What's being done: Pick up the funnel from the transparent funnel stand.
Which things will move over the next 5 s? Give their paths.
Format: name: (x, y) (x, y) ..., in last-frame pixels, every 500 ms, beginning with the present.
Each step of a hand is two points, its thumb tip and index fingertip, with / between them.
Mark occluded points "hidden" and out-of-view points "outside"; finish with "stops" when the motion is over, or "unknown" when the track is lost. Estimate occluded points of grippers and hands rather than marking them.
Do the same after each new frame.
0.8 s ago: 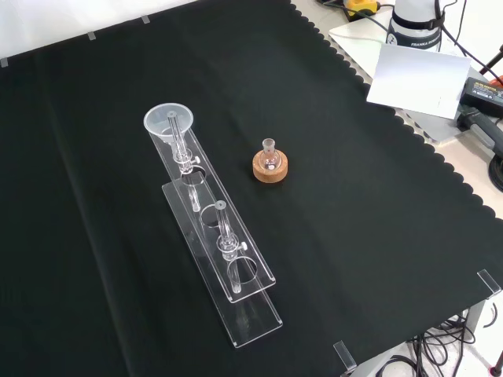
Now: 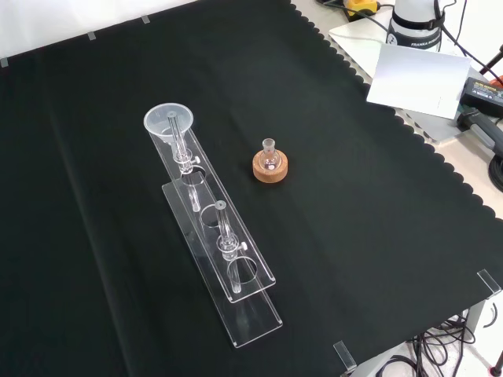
five-fingered robot hand: outside outside outside outside outside (215, 84)/(147, 73) (214, 104)/(140, 97) (215, 117)/(137, 115) (215, 126)/(136, 126) (213, 127)/(135, 134) (210, 127)/(137, 136)

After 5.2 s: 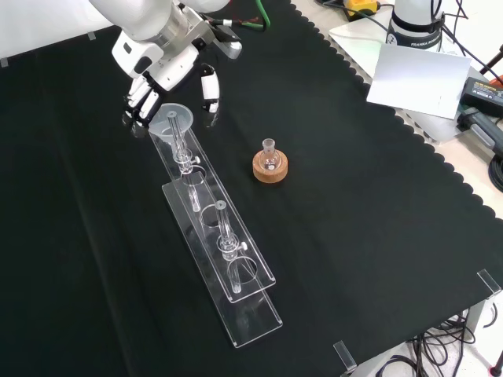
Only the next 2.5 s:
translucent plastic funnel: (168, 128) (168, 128) (168, 128) (168, 124) (168, 102) (174, 75)
five-fingered robot hand: (208, 126)/(138, 137) (207, 129)/(137, 140) (204, 131)/(138, 142) (198, 129)/(140, 138) (197, 110)/(136, 113) (203, 85)/(138, 83)

